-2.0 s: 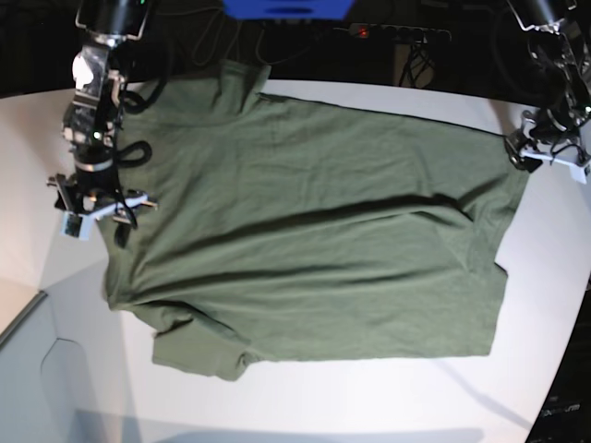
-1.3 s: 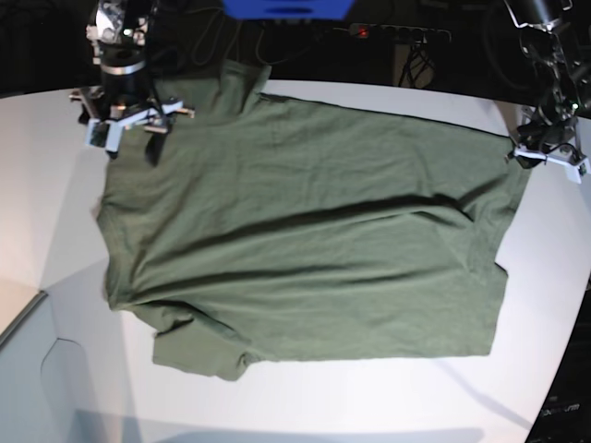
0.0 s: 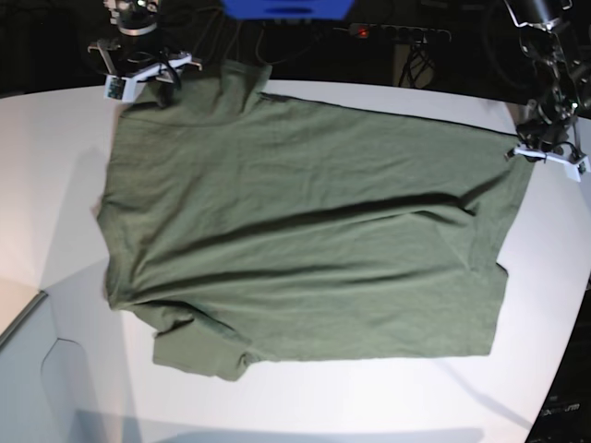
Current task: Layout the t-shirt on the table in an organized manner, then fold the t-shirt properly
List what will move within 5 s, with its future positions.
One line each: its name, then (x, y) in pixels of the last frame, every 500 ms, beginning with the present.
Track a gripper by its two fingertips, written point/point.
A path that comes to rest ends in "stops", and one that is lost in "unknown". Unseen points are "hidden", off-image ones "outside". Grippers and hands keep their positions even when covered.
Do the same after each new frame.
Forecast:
green t-shirt: (301, 228) (301, 226) (303, 236) (303, 236) (307, 248) (308, 250) (308, 248) (308, 249) (307, 254) (306, 259) (305, 263)
robot's left gripper: (527, 149)/(526, 149) (527, 145)/(526, 146) (536, 134)/(535, 135) (531, 127)/(531, 128) (554, 157)/(553, 158) (572, 193)/(571, 193) (570, 158)/(569, 159) (564, 171)/(563, 172) (555, 203)/(555, 204) (537, 216)/(536, 216) (542, 229)/(541, 230)
robot's right gripper: (167, 100)/(136, 93) (148, 102)/(147, 101) (105, 156)/(104, 156) (104, 170)/(103, 170) (99, 182)/(97, 181) (86, 193)/(84, 193) (89, 150)/(87, 150) (99, 174)/(97, 174) (113, 217)/(111, 217) (122, 232)/(121, 232) (122, 243)/(121, 243)

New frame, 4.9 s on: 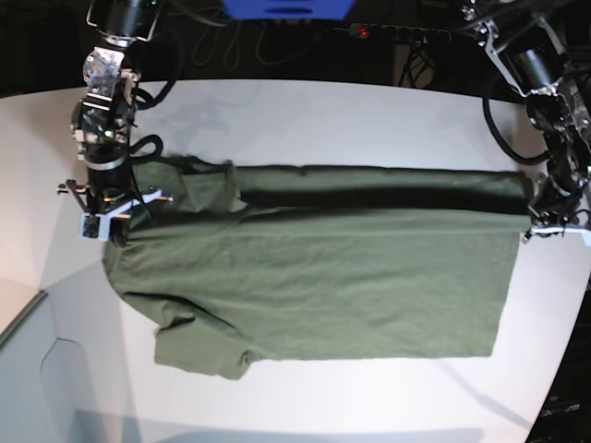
green t-shirt: (306, 263) (304, 263) (304, 263) (304, 263) (304, 263) (304, 263) (304, 263) (302, 260) (303, 259) (308, 281) (309, 256)
robot's left gripper: (542, 229)/(541, 230) (539, 245)/(532, 252) (544, 198)/(528, 213) (540, 183)/(522, 199) (527, 184)/(511, 199) (519, 188)/(518, 189) (519, 188)/(518, 189) (519, 188)/(517, 189) (535, 203)/(534, 204) (539, 252)/(538, 253) (536, 196)/(535, 197)
robot's right gripper: (122, 243)/(120, 243) (126, 245)/(114, 243) (120, 229)/(95, 226) (123, 205)/(99, 202) (123, 205)/(98, 203) (121, 207)/(97, 204) (111, 184)/(79, 179) (101, 177)/(95, 176) (88, 199)/(86, 199) (89, 268)/(87, 269) (98, 202)/(95, 202)

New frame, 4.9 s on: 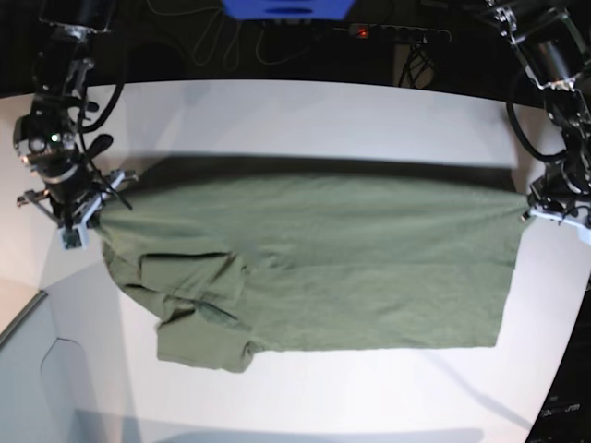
green t-shirt: (308, 262) (310, 231) (313, 210) (316, 196) stops
robot's left gripper: (536, 208)/(535, 208) (535, 158)/(534, 159) (550, 138)/(549, 139) (549, 127)/(547, 128) (562, 120)/(535, 138) (572, 170)/(543, 191) (555, 226)/(527, 249) (546, 237)/(517, 256) (540, 240)/(508, 254) (523, 244)/(521, 244) (527, 240)/(526, 241)
robot's right gripper: (95, 223)/(92, 224) (113, 143)/(110, 144) (106, 121)/(103, 122) (112, 98)/(109, 98) (123, 98)/(92, 106) (108, 213)/(75, 218) (159, 264)/(131, 271) (169, 263)/(143, 267) (158, 265)/(157, 265) (159, 265)/(158, 265) (149, 286)/(147, 287)

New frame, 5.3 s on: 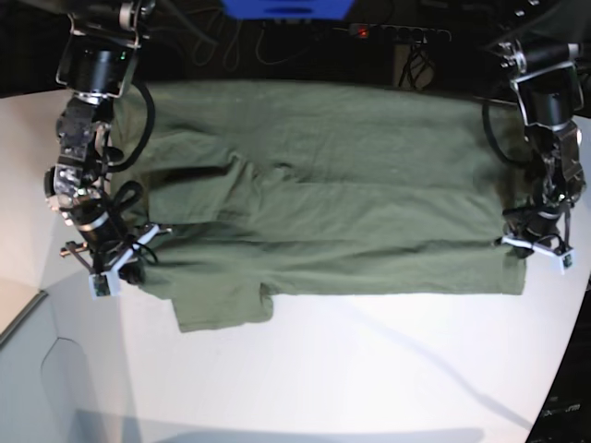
green t-shirt: (317, 194) (317, 181) (316, 158) (316, 153) (314, 153) (314, 153) (314, 153) (314, 153) (315, 154) (317, 160) (320, 187)
robot's left gripper: (524, 249)/(523, 250) (532, 243)/(530, 244) (544, 219)/(543, 220) (537, 182)/(536, 182) (541, 168)/(523, 176) (564, 230)/(544, 240) (532, 220)/(513, 229) (525, 223)/(524, 223) (526, 222)/(524, 223) (528, 224)/(527, 225) (544, 264)/(543, 265)
robot's right gripper: (140, 280)/(139, 280) (123, 244)/(122, 245) (108, 218)/(107, 218) (115, 192)/(114, 192) (146, 173)/(122, 178) (147, 211)/(116, 217) (148, 213)/(116, 219) (171, 247)/(141, 256) (181, 236)/(155, 243) (189, 245)/(188, 246) (178, 294)/(177, 294)

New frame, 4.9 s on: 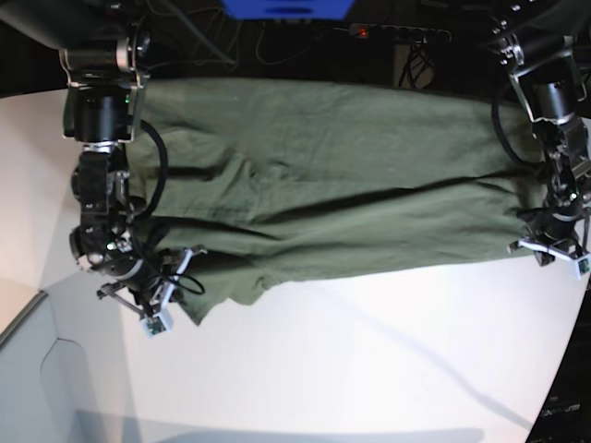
green t-shirt: (320, 185) (320, 198) (322, 181) (321, 162) (318, 154) stops
robot's left gripper: (543, 258)/(542, 259) (550, 303)/(548, 304) (546, 282)/(544, 283) (542, 250)/(541, 250) (543, 226)/(542, 226) (535, 205)/(534, 206) (534, 189)/(532, 190) (541, 167)/(515, 177) (564, 158)/(532, 175) (547, 162)/(515, 178) (527, 175)/(524, 176)
robot's right gripper: (178, 295)/(177, 295) (143, 313)/(142, 313) (142, 257)/(140, 257) (145, 191)/(143, 191) (151, 146)/(150, 147) (159, 119)/(157, 120) (170, 112)/(169, 112) (143, 121)/(119, 126) (172, 128)/(147, 132) (183, 129)/(160, 131) (181, 133)/(157, 136)

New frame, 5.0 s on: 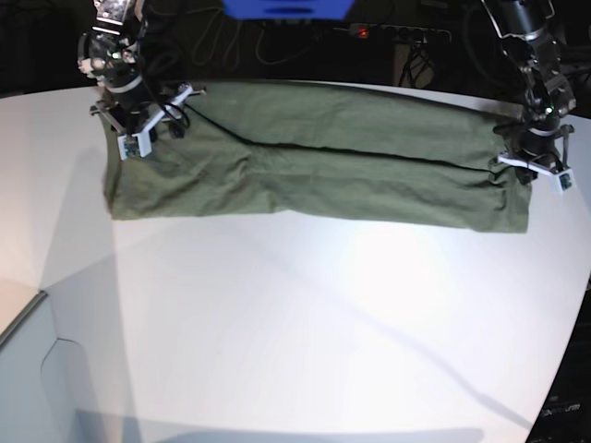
green t-shirt: (314, 155) (308, 164) (273, 164) (257, 163) (255, 163) (254, 164) (255, 165) (259, 166) (263, 163) (268, 165) (298, 164)
robot's left gripper: (527, 175)/(524, 176) (512, 208)/(508, 209) (347, 185)/(344, 185) (283, 167)/(279, 166) (271, 167)/(268, 165) (285, 161)/(256, 150) (289, 191)/(248, 180) (453, 178)/(418, 184) (439, 176)/(407, 185) (427, 182)/(394, 189) (426, 182)/(394, 188)
robot's right gripper: (181, 133)/(157, 136) (179, 142)/(156, 144) (179, 146)/(156, 148) (176, 147)/(153, 149) (174, 149)/(152, 152) (152, 162)/(128, 165) (127, 167)/(99, 164) (135, 169)/(119, 168) (139, 164)/(136, 165) (131, 195)/(127, 195) (288, 180)/(285, 183)

